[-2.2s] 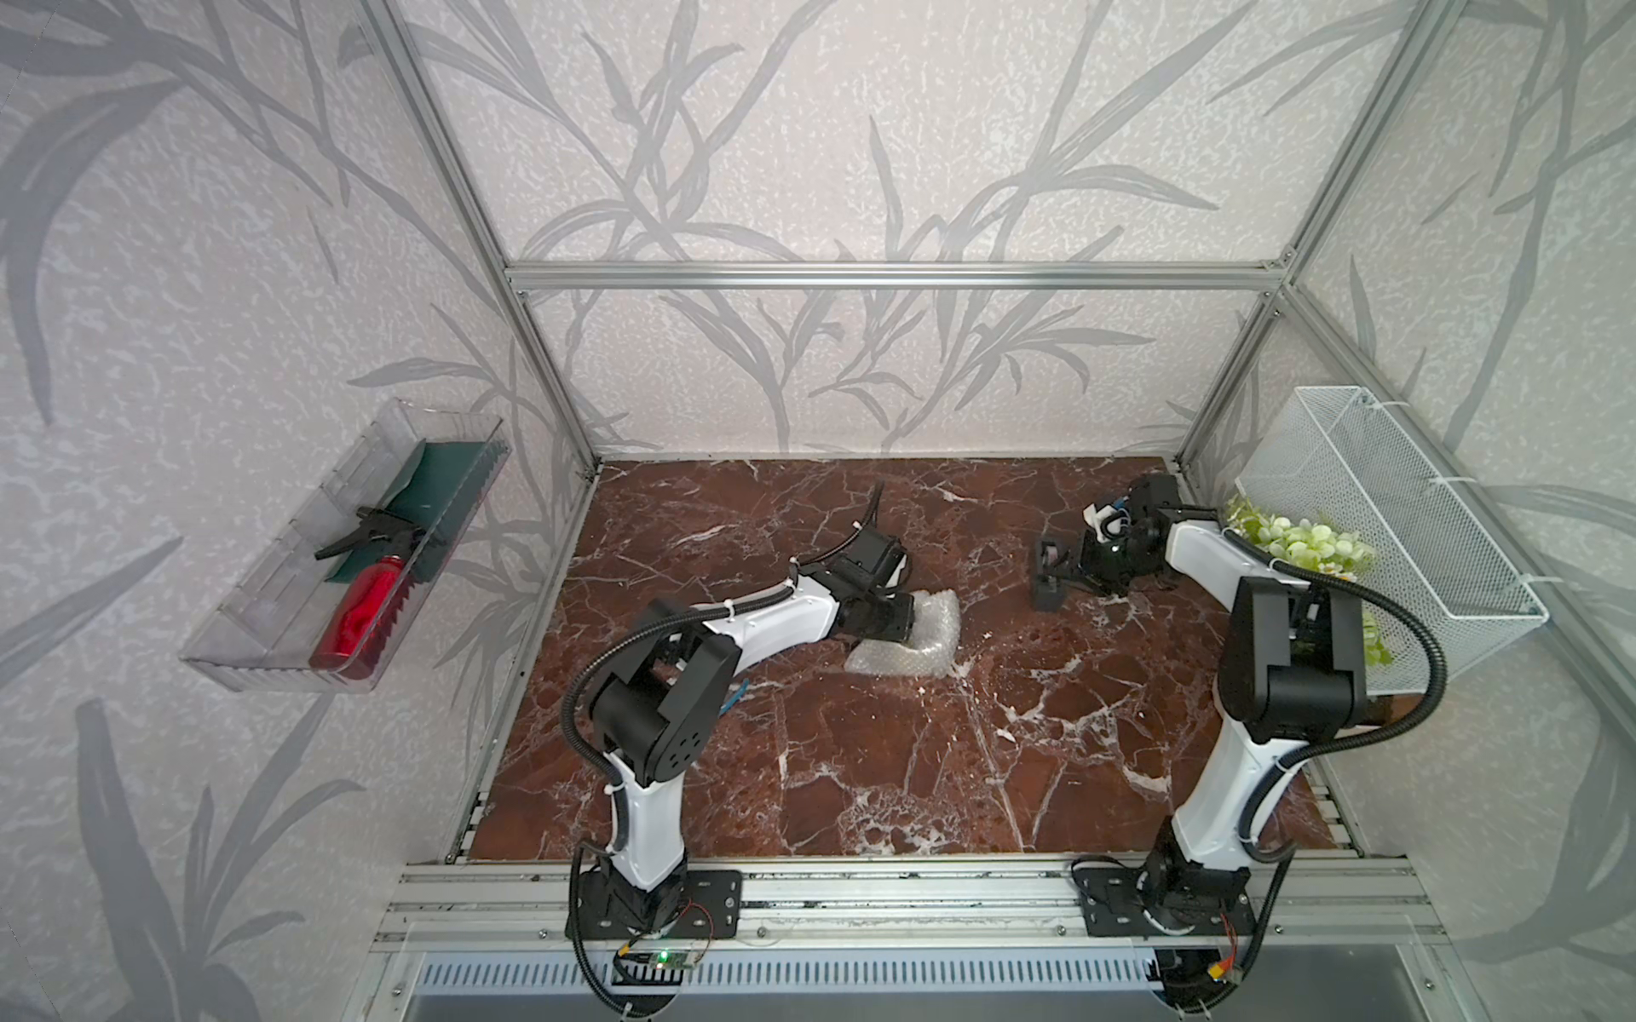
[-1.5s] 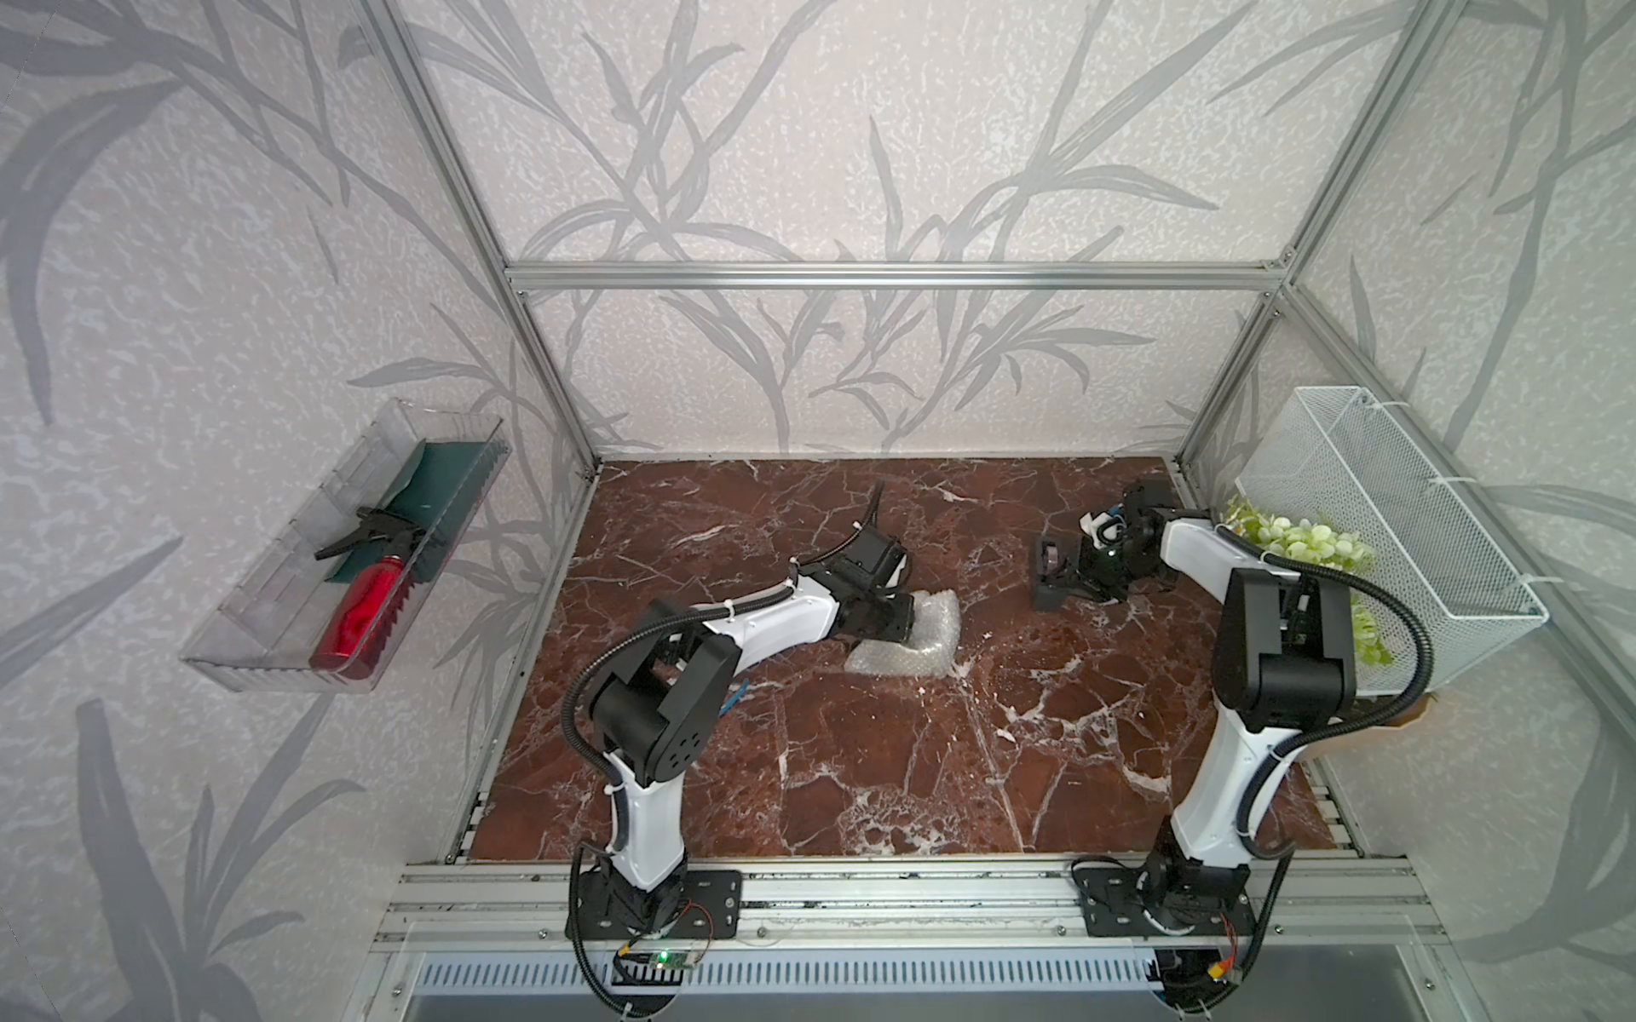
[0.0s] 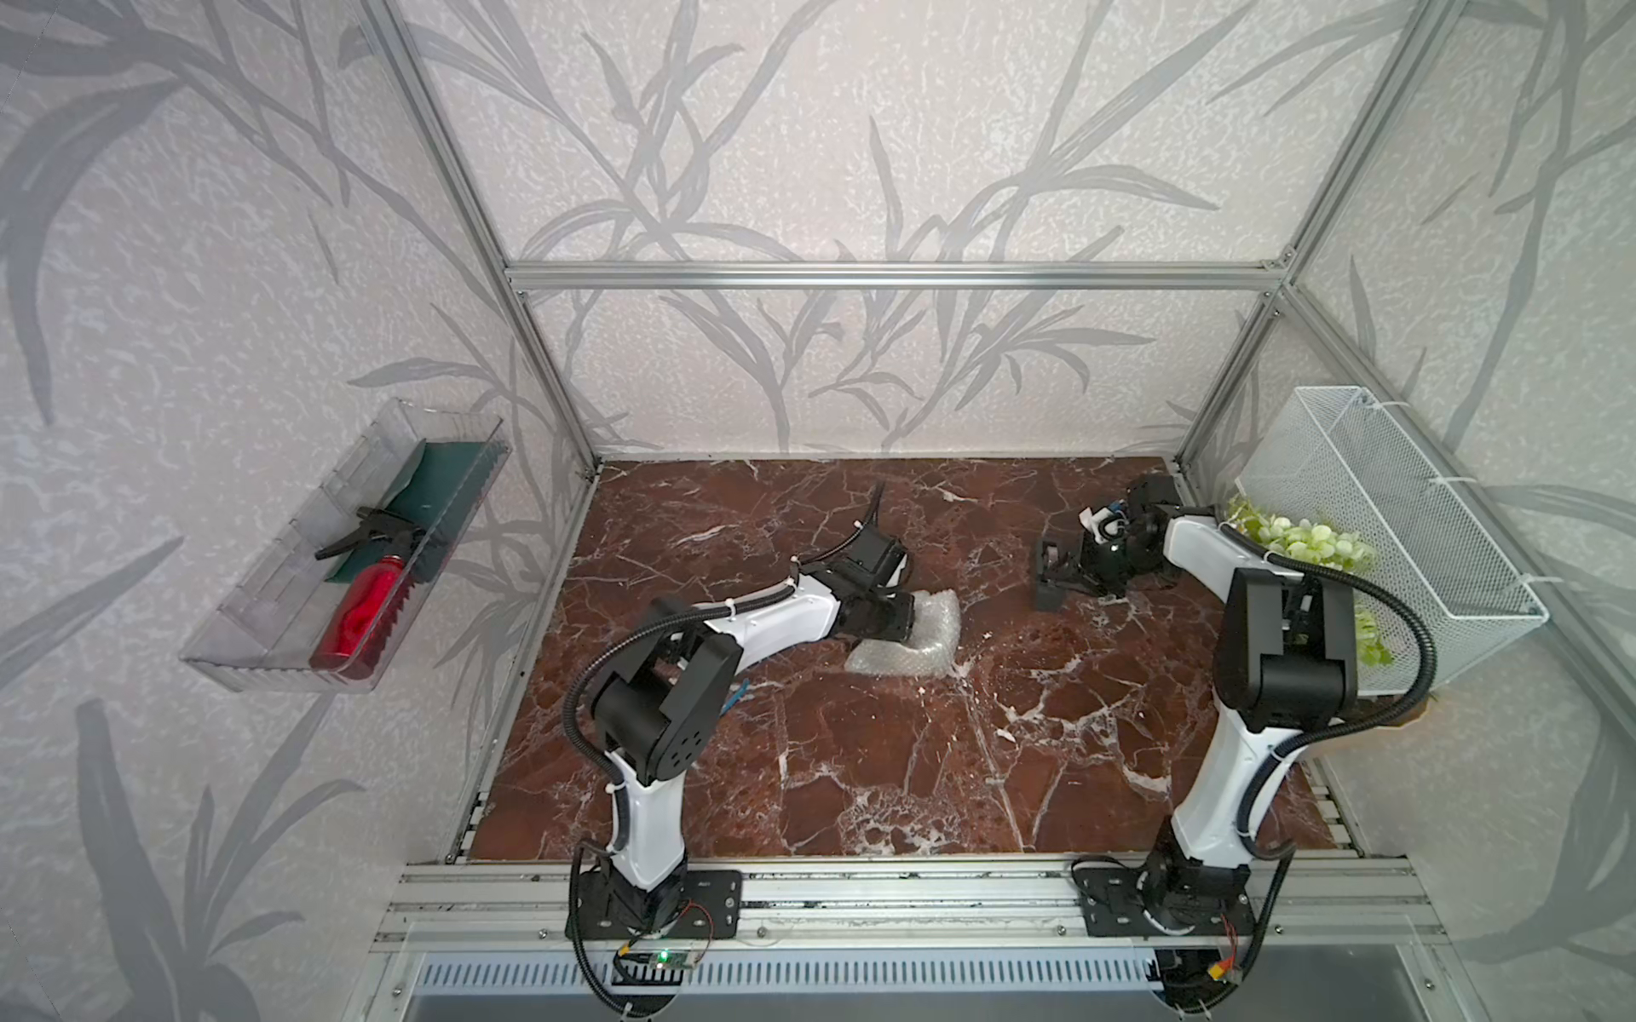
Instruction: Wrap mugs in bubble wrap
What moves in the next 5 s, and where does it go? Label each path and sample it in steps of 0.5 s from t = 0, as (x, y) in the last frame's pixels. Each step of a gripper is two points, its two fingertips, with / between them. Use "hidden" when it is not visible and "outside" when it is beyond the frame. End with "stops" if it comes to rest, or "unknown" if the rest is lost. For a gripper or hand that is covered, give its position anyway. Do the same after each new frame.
robot's right gripper: (1041, 573)/(1051, 579) (1039, 573)/(1046, 579) (1040, 577)/(1040, 578) (1038, 576)/(1038, 576) (1036, 573)/(1037, 573) (1038, 568)/(1038, 568) (1037, 565)/(1037, 565) (1038, 560)/(1038, 560) (1037, 559)/(1037, 559) (1037, 550)/(1038, 550) (1040, 542)/(1040, 542)

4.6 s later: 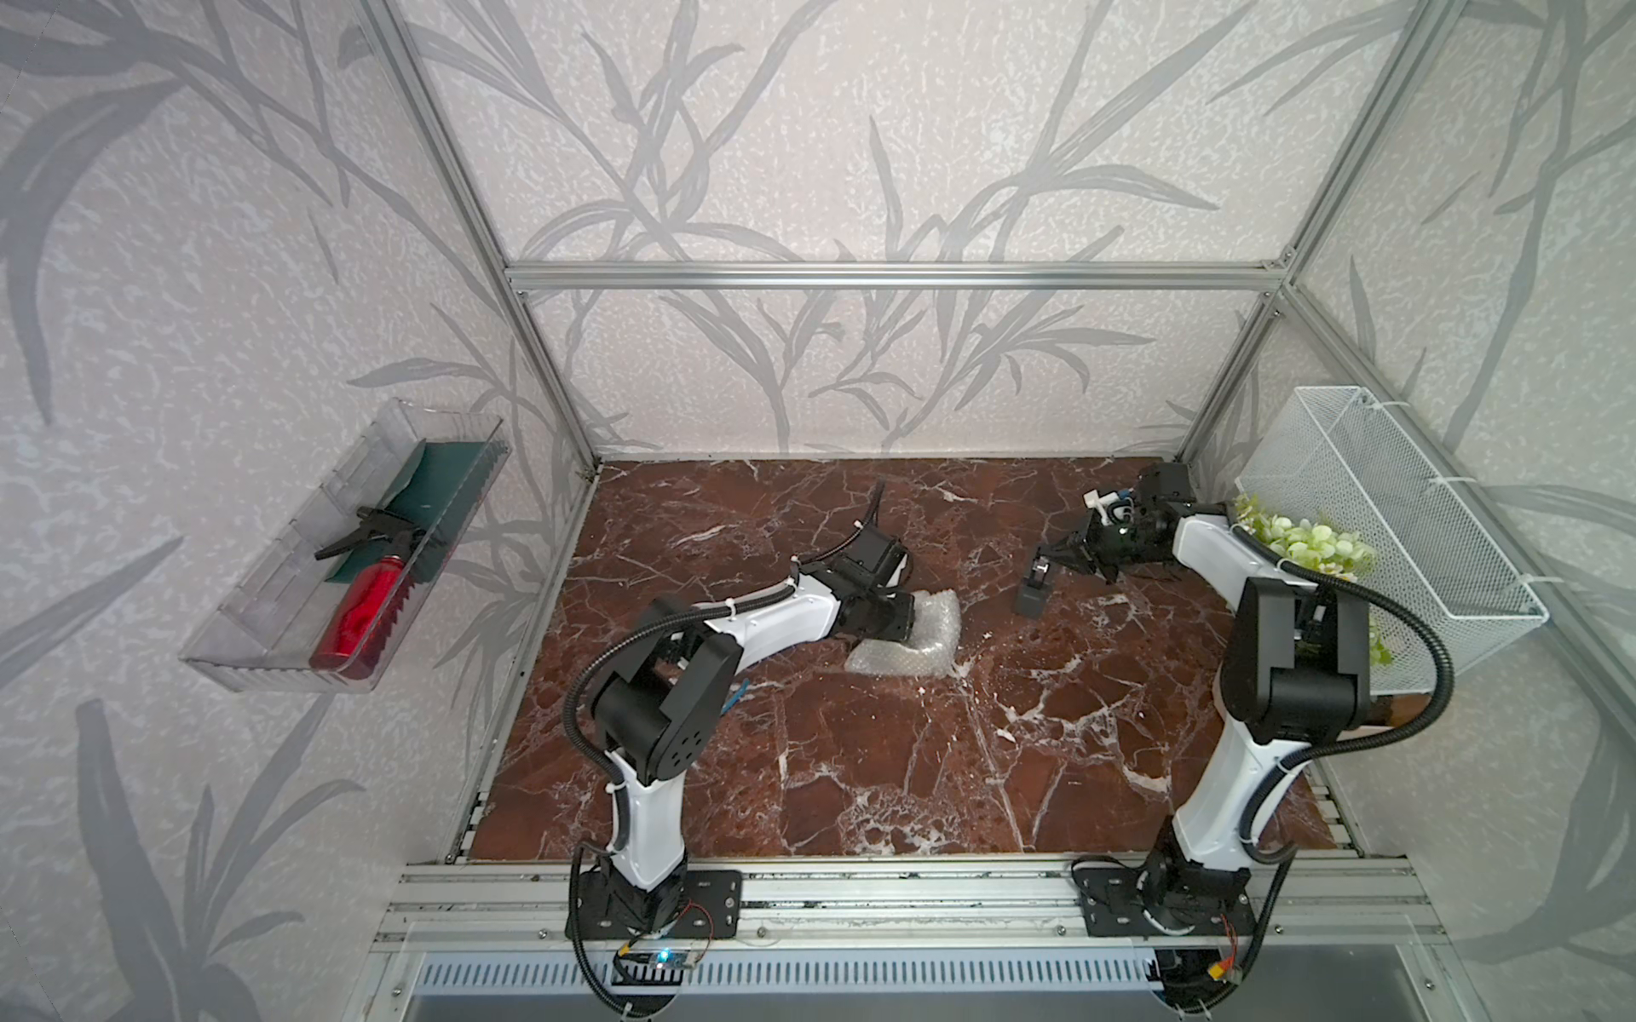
black tape dispenser: (1035, 583) (1035, 583) (1035, 588) (1030, 593) (1021, 597) (1014, 598) stops
robot's right gripper: (1037, 550)/(1038, 550) (1040, 542)/(1040, 542) (1031, 576)/(1031, 577) (1010, 616)/(1011, 616) (1003, 653)/(1003, 653) (1015, 653)/(1016, 653) (1010, 616)/(1010, 616) (1007, 602)/(1007, 602) (1007, 672)/(1007, 672) (1032, 661)/(1032, 661) (1011, 633)/(1011, 633)

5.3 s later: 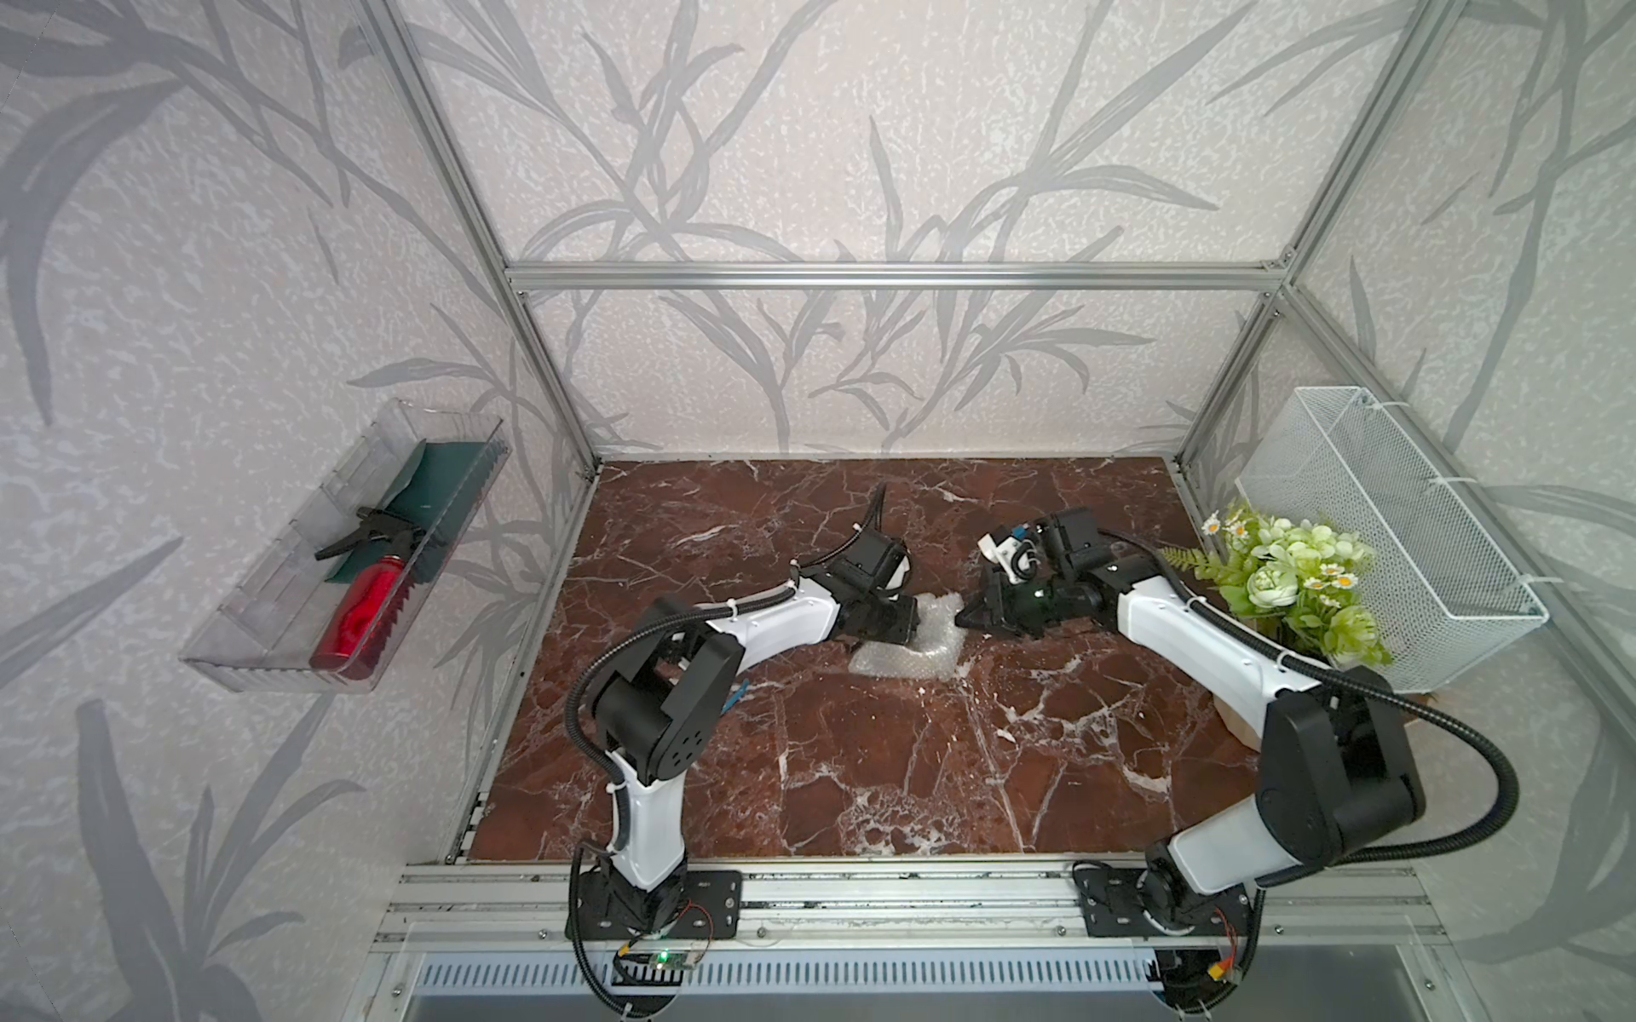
robot's left gripper: (898, 626)/(918, 629) (899, 627)/(920, 630) (900, 627)/(920, 630) (900, 627)/(921, 630) (895, 627)/(920, 631) (890, 627)/(917, 631) (879, 621)/(907, 625) (883, 596)/(915, 601) stops

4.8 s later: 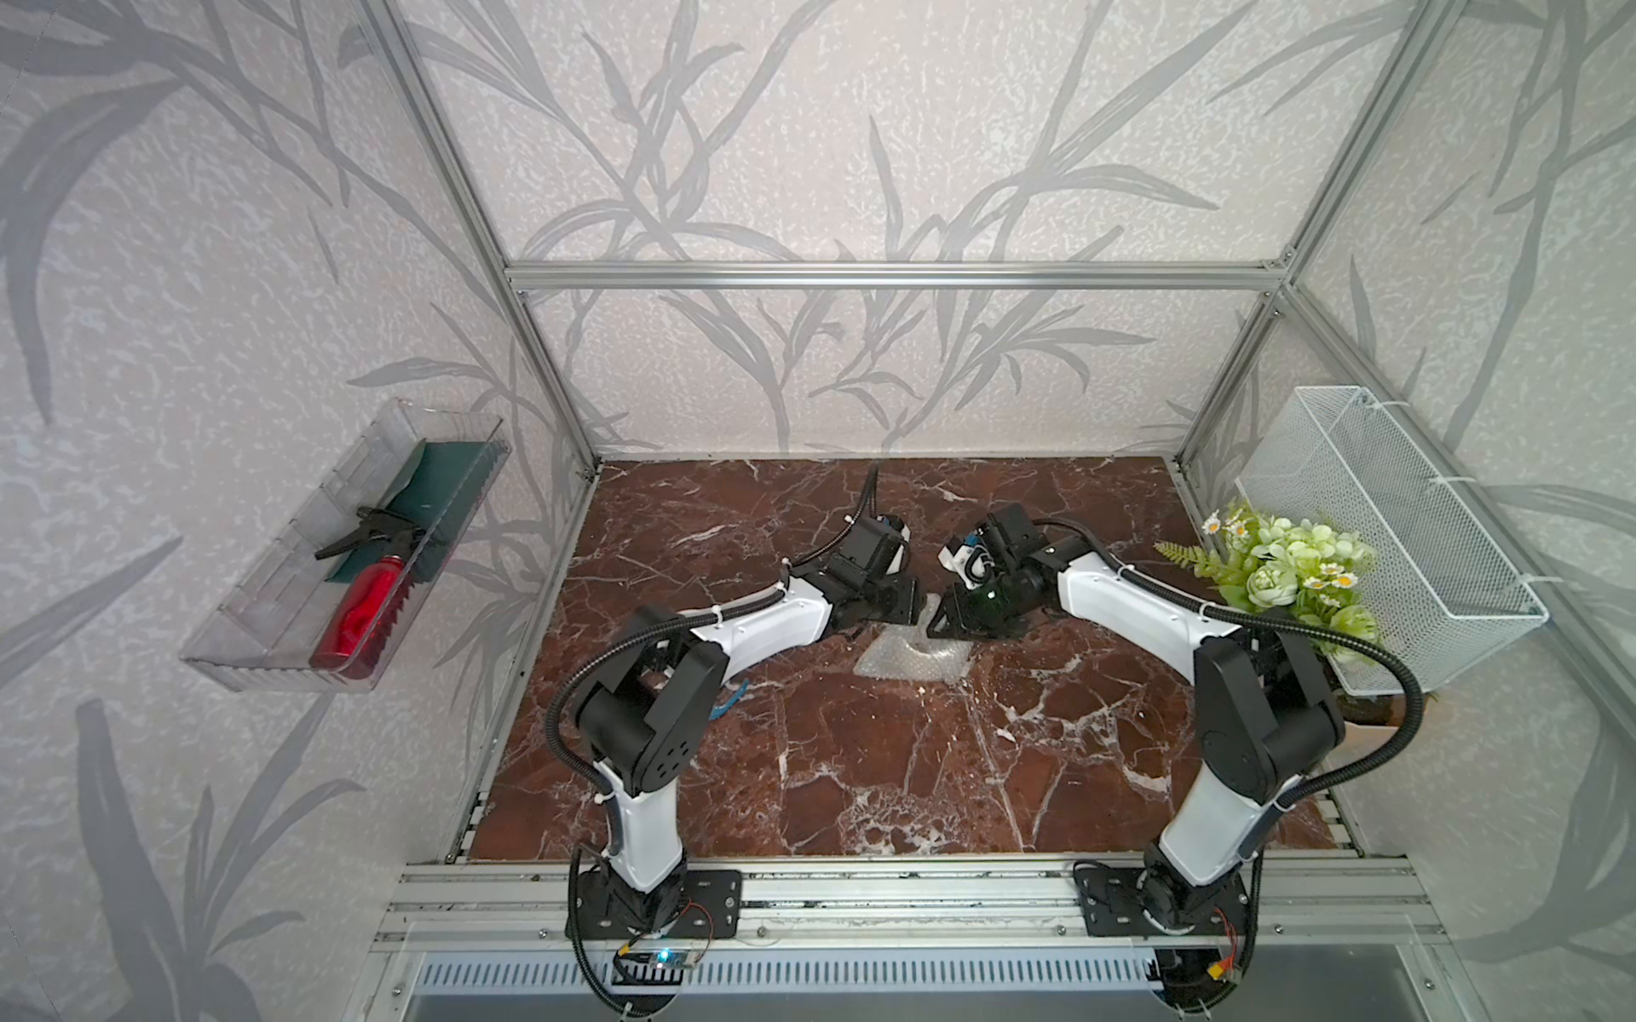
robot's left gripper: (892, 595)/(919, 599) (890, 595)/(918, 598) (891, 594)/(918, 598) (890, 595)/(917, 598) (895, 597)/(922, 602) (895, 597)/(921, 602) (897, 596)/(924, 602) (892, 593)/(923, 600) (880, 571)/(926, 580) (752, 574)/(813, 576) (656, 609)/(719, 603)
robot's right gripper: (927, 633)/(939, 635) (936, 638)/(956, 641) (923, 607)/(934, 609) (922, 630)/(923, 630) (930, 635)/(932, 635) (925, 609)/(929, 609) (934, 624)/(936, 624) (934, 625)/(935, 625) (928, 619)/(945, 621) (986, 590)/(1032, 596) (1044, 612)/(1101, 613)

